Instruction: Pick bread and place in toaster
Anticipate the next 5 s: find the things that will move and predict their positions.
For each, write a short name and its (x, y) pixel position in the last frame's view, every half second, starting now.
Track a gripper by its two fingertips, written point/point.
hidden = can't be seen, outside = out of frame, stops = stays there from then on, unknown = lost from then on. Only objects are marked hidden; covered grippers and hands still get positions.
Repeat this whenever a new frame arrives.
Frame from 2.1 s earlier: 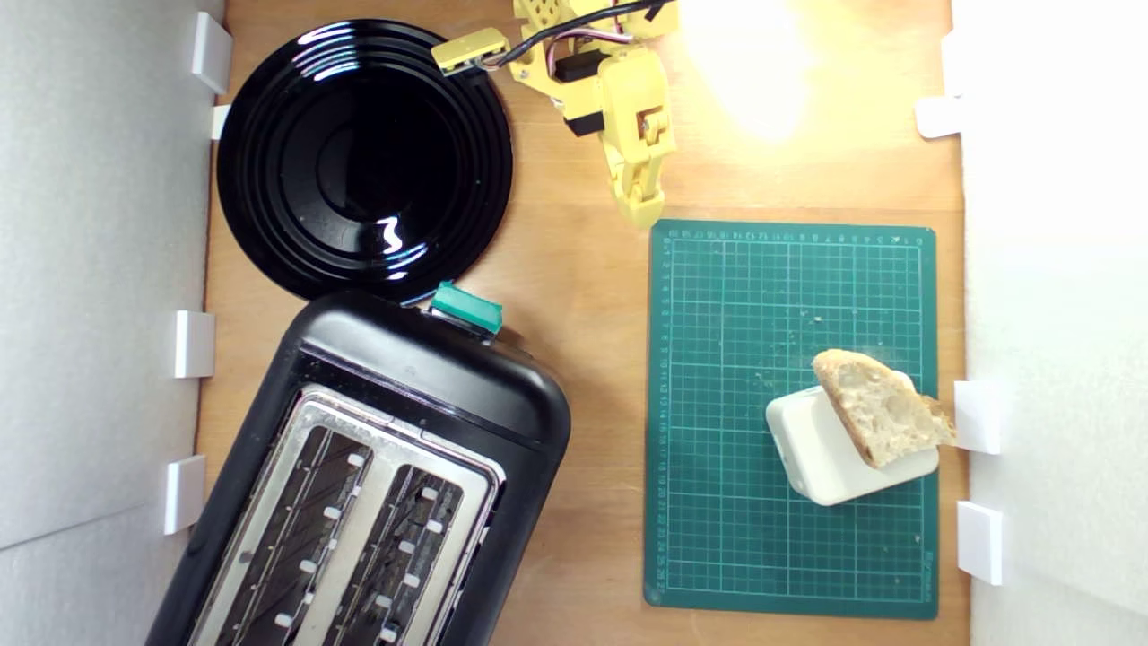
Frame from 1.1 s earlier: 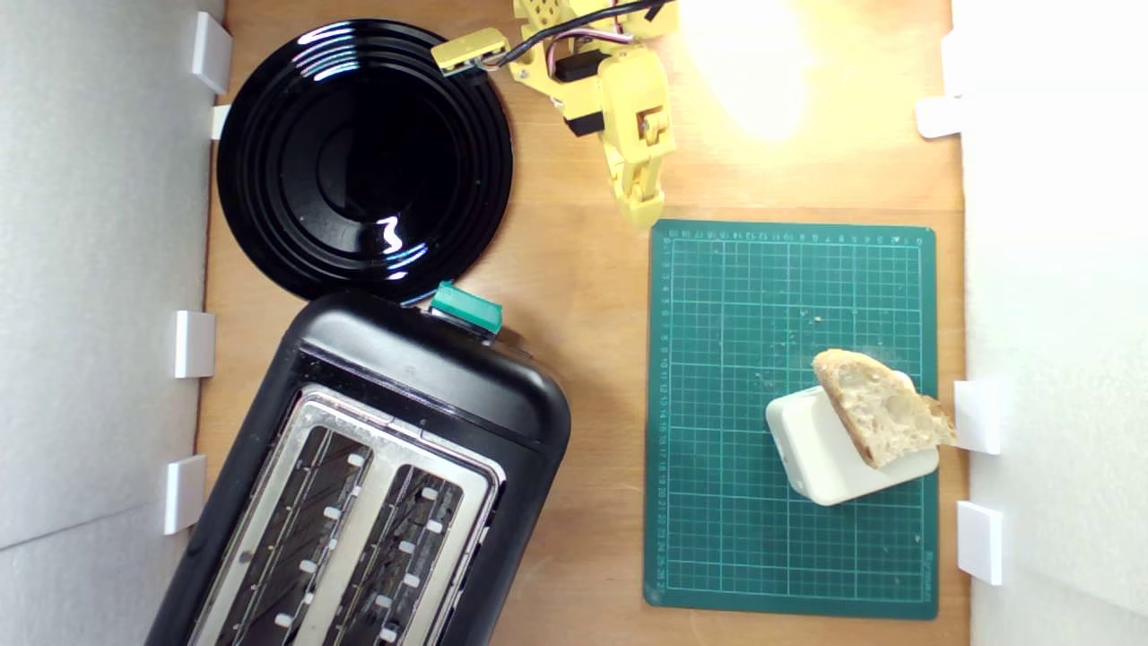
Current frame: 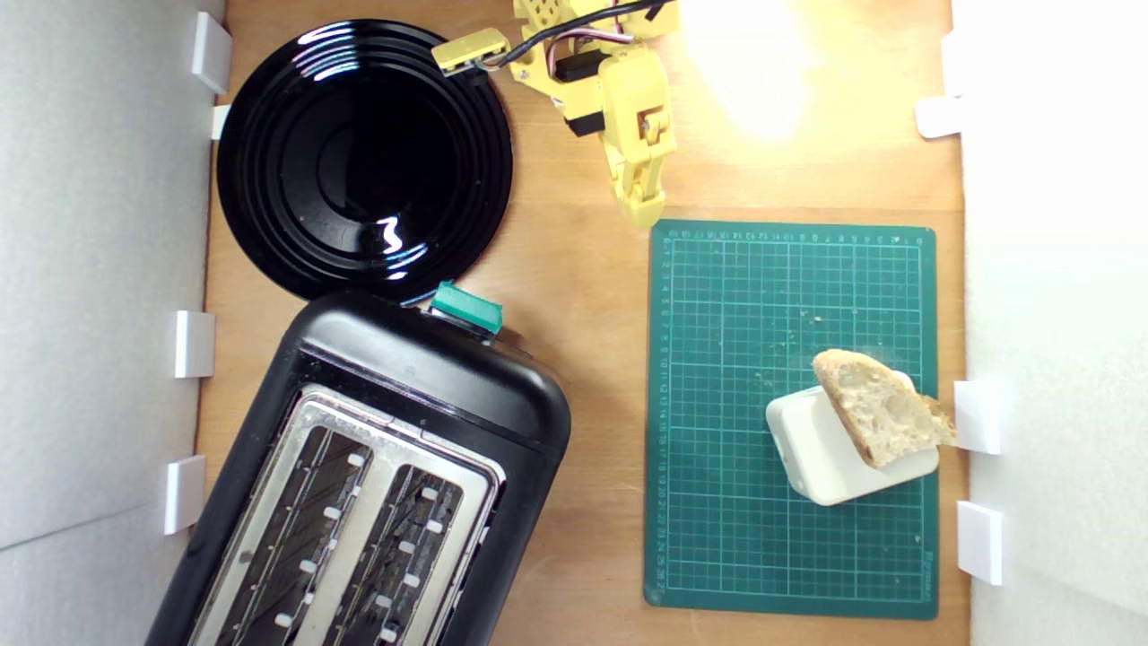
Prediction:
yellow robot gripper: (637, 215)/(646, 224) (638, 221)/(647, 229) (655, 237)/(667, 244) (690, 252)/(705, 261) (709, 259)/(726, 268) (731, 259)/(749, 266) (741, 258)/(759, 264) (741, 258)/(761, 266) (739, 260)/(767, 272) (739, 269)/(780, 288) (747, 286)/(795, 308)

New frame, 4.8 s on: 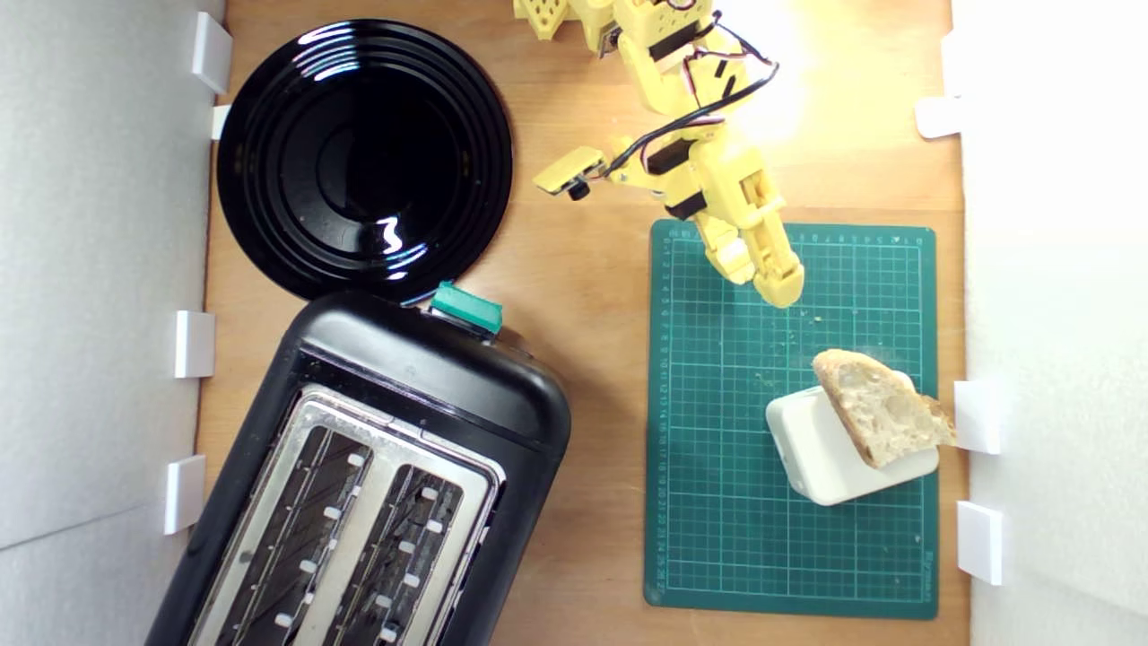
yellow robot gripper: (743, 282)/(786, 303) (753, 293)/(809, 314) (762, 307)/(816, 327) (775, 327)/(829, 346) (790, 338)/(845, 357) (804, 350)/(861, 368) (817, 361)/(875, 379) (826, 370)/(884, 389) (834, 374)/(879, 390) stops

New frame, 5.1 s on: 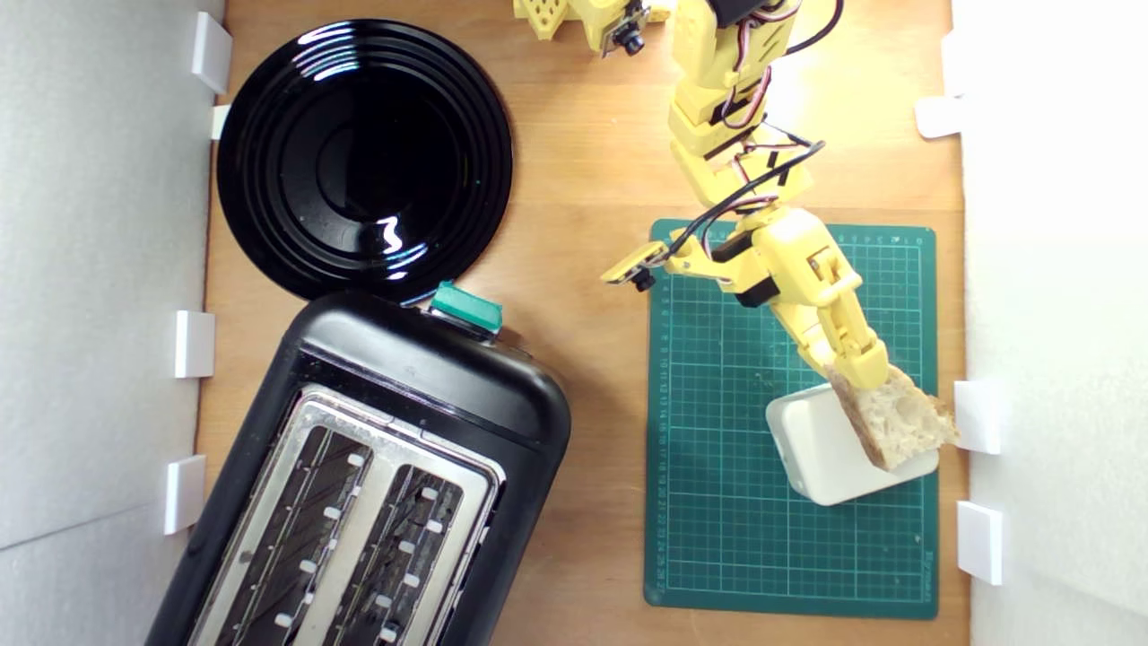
slice of bread: (888, 413) (940, 434) (969, 486) (928, 482) (862, 474) (796, 467) (674, 477) (601, 472) (496, 444) (435, 402) (385, 356)
yellow robot gripper: (841, 377)/(872, 386) (874, 389)/(915, 402) (888, 431)/(935, 440) (842, 422)/(905, 419) (773, 406)/(849, 392) (703, 389)/(793, 364) (610, 402)/(698, 397) (545, 397)/(635, 400) (459, 373)/(548, 388) (405, 333)/(491, 356) (360, 289)/(442, 318)

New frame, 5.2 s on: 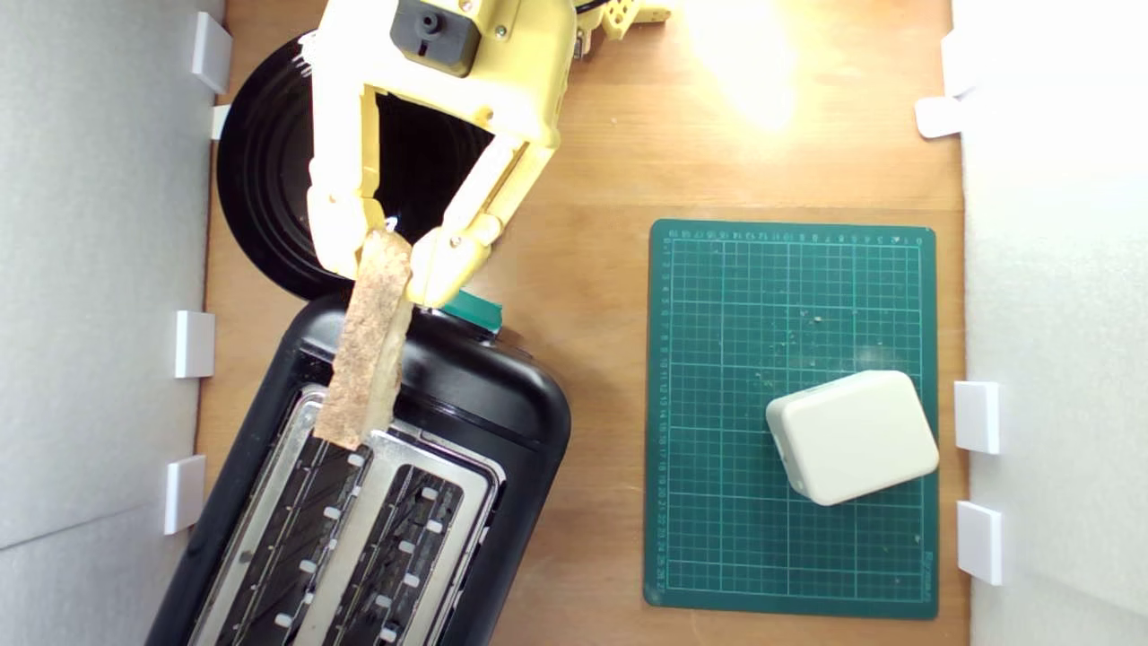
slice of bread: (368, 341) (349, 343) (340, 355) (331, 367) (322, 389) (314, 415) (307, 441) (308, 473) (308, 504) stops
yellow robot gripper: (344, 275)/(425, 305) (327, 277)/(407, 309) (319, 289)/(396, 321) (311, 302)/(385, 332) (302, 326)/(375, 357) (293, 354)/(367, 386) (285, 382)/(358, 414) (293, 413)/(362, 441) (305, 442)/(368, 467) stops

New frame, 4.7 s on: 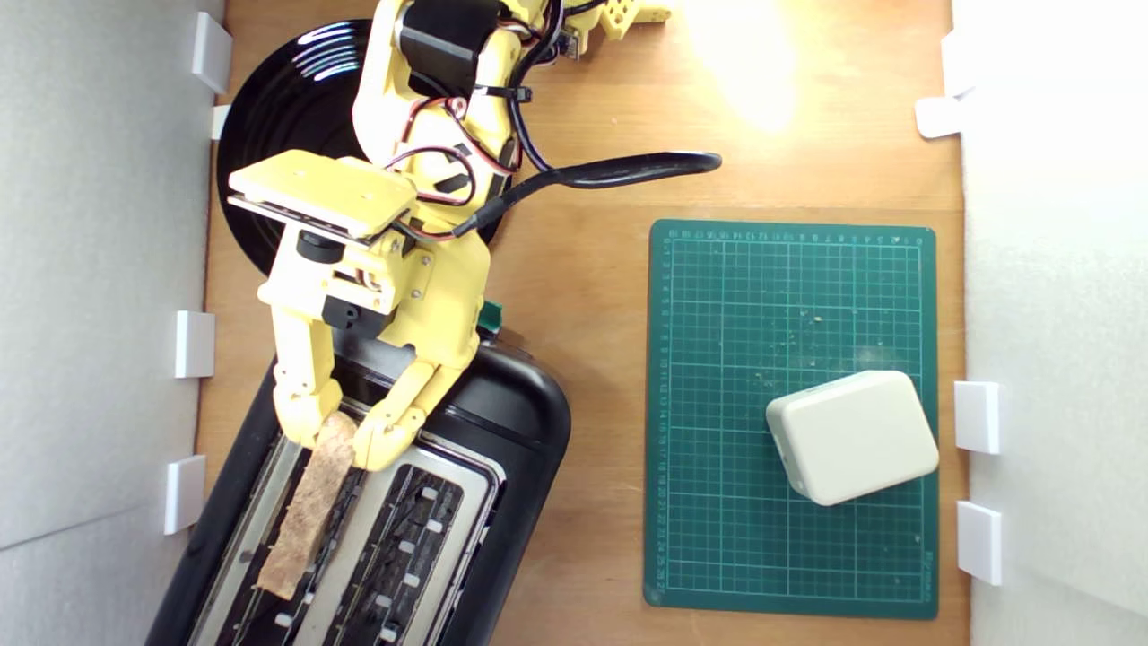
slice of bread: (308, 506) (299, 510) (321, 521) stops
yellow robot gripper: (303, 443)/(368, 468) (308, 432)/(376, 460) (312, 430)/(383, 459) (357, 414)/(435, 442) (449, 382)/(518, 409) (547, 350)/(604, 374) (645, 317)/(690, 339) (667, 280)/(708, 300) (677, 247)/(716, 263) (688, 230)/(720, 241) (699, 219)/(723, 228)

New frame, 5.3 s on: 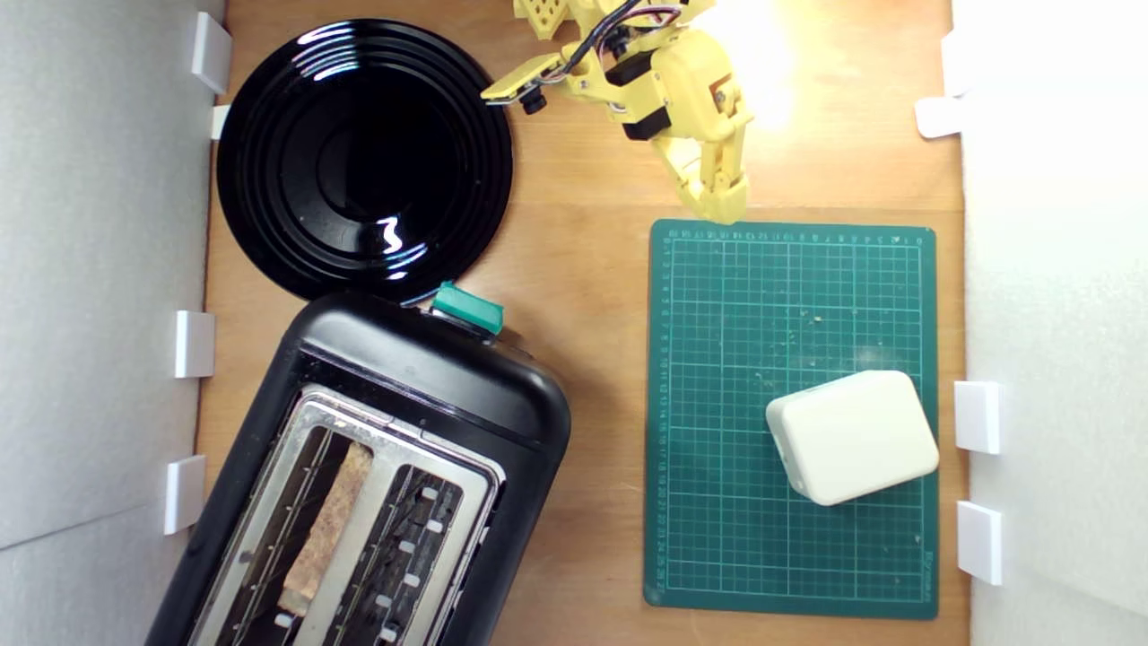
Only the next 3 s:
yellow robot gripper: (705, 214)/(726, 222) (717, 206)/(738, 212) (705, 203)/(722, 210) (672, 214)/(685, 222) (649, 222)/(659, 231) stops

